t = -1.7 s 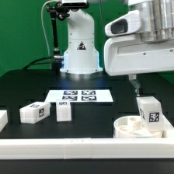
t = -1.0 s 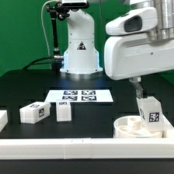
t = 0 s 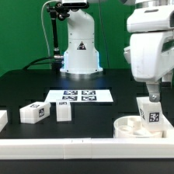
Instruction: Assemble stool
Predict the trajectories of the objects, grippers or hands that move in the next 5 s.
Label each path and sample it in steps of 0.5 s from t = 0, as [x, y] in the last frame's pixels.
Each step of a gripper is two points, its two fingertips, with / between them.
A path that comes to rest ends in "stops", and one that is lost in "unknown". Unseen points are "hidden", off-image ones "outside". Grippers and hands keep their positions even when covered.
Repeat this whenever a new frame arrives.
white stool leg: [151, 115] [151, 115] [151, 115] [151, 115] [151, 115] [151, 115] [152, 115] [154, 115] [155, 114] stops
gripper: [158, 101]/[165, 92] [162, 102]/[156, 94] [164, 107]/[149, 98] [159, 109]/[150, 103] [157, 109]/[153, 103] [152, 109]/[157, 104] [149, 108]/[160, 104] [149, 107]/[163, 105] [148, 106]/[165, 105] [148, 105]/[166, 106] [149, 105]/[166, 107]

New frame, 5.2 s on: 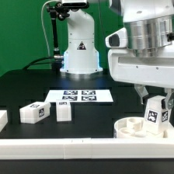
round white stool seat: [139, 131] [139, 131] [139, 131] [138, 130] [137, 130] [135, 129] stops
gripper: [150, 105]/[164, 108] [153, 104]/[164, 109] [156, 104]/[161, 109] [160, 104]/[160, 110] [163, 103]/[159, 110] [167, 102]/[161, 111] [155, 84]/[152, 94] [151, 79]/[148, 90] [142, 82]/[144, 92] [118, 83]/[127, 91] [106, 88]/[128, 91]

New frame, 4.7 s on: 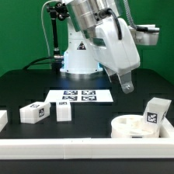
gripper: [116, 84]/[127, 91] [101, 92]/[129, 95] [98, 95]/[131, 95] [81, 109]/[113, 105] [62, 108]/[95, 106] [57, 109]/[90, 106] [26, 108]/[56, 107] [37, 109]/[67, 106] [43, 108]/[70, 107] [45, 107]/[72, 106] [50, 107]/[77, 106]

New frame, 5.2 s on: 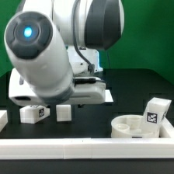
white stool leg: [64, 110] [64, 110] [64, 110] [63, 110] [76, 104] [94, 98] [98, 98] [104, 90] [105, 93] [115, 98] [125, 101]
gripper: [51, 106]/[77, 106] [50, 110]/[76, 109] [52, 114]/[76, 113] [57, 114]/[70, 113] [69, 105]/[83, 104] [86, 103]/[100, 102] [94, 96]/[109, 95] [97, 89]/[114, 87] [98, 92]/[115, 91] [101, 94]/[118, 94] [116, 98]/[133, 97]

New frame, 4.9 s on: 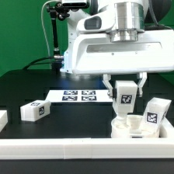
white stool leg: [155, 116] [155, 116] [155, 116] [155, 116] [153, 116] stops
white stool leg: [125, 101] [125, 102] [125, 104] [126, 106] [124, 108] [123, 110] [121, 112] [121, 113] stops
gripper: [117, 98]/[134, 97] [115, 99]/[132, 98] [117, 102]/[134, 101] [118, 103]/[135, 102] [116, 105]/[133, 104] [115, 109]/[132, 108] [113, 110]/[130, 110] [105, 108]/[137, 107] [106, 98]/[138, 97] [107, 100]/[139, 99] [108, 100]/[140, 97]

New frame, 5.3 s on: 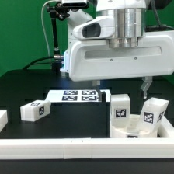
white stool leg: [153, 116] [152, 116] [151, 116] [152, 116] [154, 116] [156, 117] stops
round white stool seat: [133, 128] [133, 128] [132, 129] [133, 129] [135, 129] [137, 129] stops
gripper: [105, 101]/[138, 99] [108, 104]/[127, 103] [109, 104]/[126, 103] [111, 103]/[127, 104] [115, 102]/[128, 105] [120, 101]/[128, 106] [123, 101]/[124, 106] [125, 102]/[122, 108] [127, 102]/[120, 108] [129, 90]/[123, 99] [122, 89]/[130, 95]

